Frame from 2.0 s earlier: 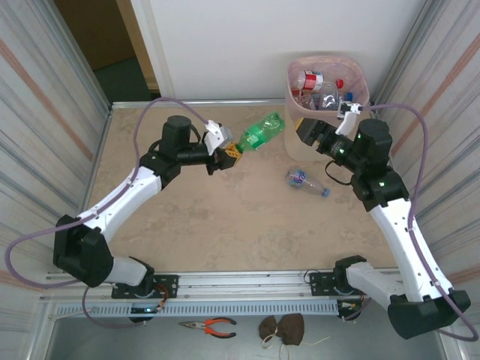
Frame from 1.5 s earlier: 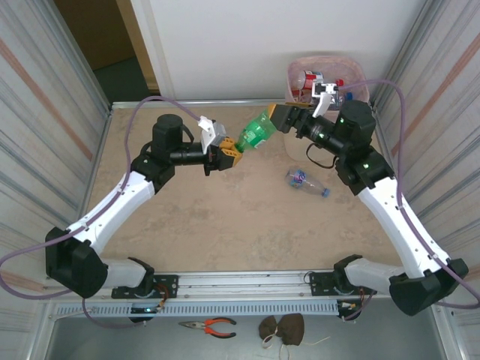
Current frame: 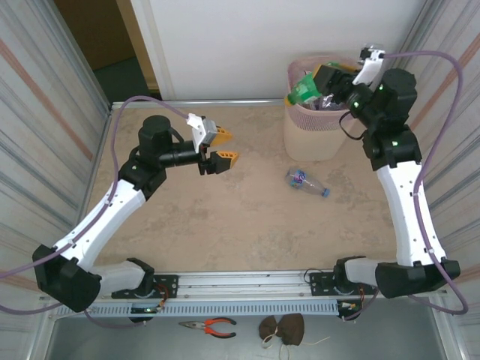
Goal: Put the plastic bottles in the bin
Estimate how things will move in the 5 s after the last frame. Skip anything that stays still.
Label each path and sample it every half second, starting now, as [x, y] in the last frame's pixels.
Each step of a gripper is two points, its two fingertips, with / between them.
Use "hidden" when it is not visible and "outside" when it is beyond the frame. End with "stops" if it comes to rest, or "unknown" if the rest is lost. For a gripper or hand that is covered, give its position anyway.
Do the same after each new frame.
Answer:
green plastic bottle: [311, 85] [351, 59] [357, 55] [350, 62] [346, 76] [345, 76] [343, 77] stops
robot's left gripper: [232, 138]/[238, 156] [230, 141]/[236, 158] [228, 141]/[236, 157] [230, 142]/[238, 157] [229, 142]/[237, 157] [228, 141]/[236, 157] [229, 142]/[236, 157] [229, 144]/[237, 158] [229, 146]/[236, 160] stops
robot's right gripper: [320, 66]/[334, 67] [358, 42]/[377, 43] [358, 45]/[375, 46] [349, 52]/[365, 53] [345, 53]/[368, 53] [356, 38]/[372, 38] [346, 56]/[354, 56] [347, 59]/[354, 60] [345, 62]/[352, 62] [348, 69]/[356, 69] [348, 71]/[360, 71]

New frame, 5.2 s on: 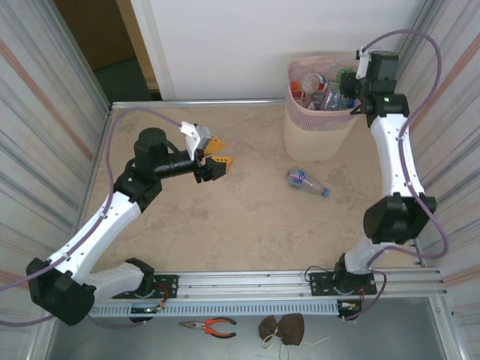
clear bottle with colourful label and blue cap: [307, 182] [307, 182] [307, 182] [308, 181] [309, 181] [309, 175] [308, 144] [313, 98] [317, 75] [317, 87] [318, 99]
robot's right gripper: [347, 79]/[361, 79] [334, 132]/[349, 131] [315, 179]/[331, 170] [308, 198]/[324, 187] [310, 199]/[322, 191] [311, 198]/[318, 194] [306, 168]/[312, 164] [313, 124]/[321, 122] [309, 98]/[318, 96] [308, 102]/[325, 98] [300, 88]/[322, 83]

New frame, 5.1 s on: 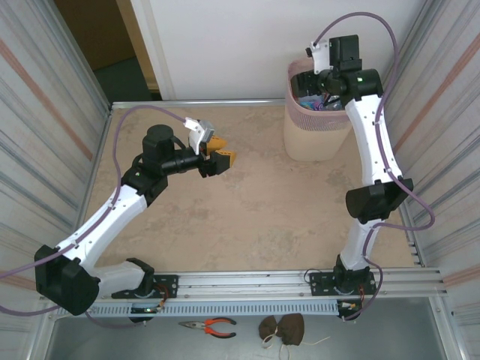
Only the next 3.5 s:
robot's left gripper: [227, 144]/[235, 156] [225, 145]/[234, 156] [225, 145]/[234, 157] [222, 146]/[232, 158] [194, 153]/[217, 165] [156, 168]/[183, 172] [149, 169]/[174, 171] [152, 167]/[176, 170]
robot's right gripper: [297, 84]/[319, 77] [305, 95]/[319, 91] [309, 98]/[319, 97] [328, 84]/[343, 84] [331, 135]/[358, 137] [322, 166]/[348, 168] stops

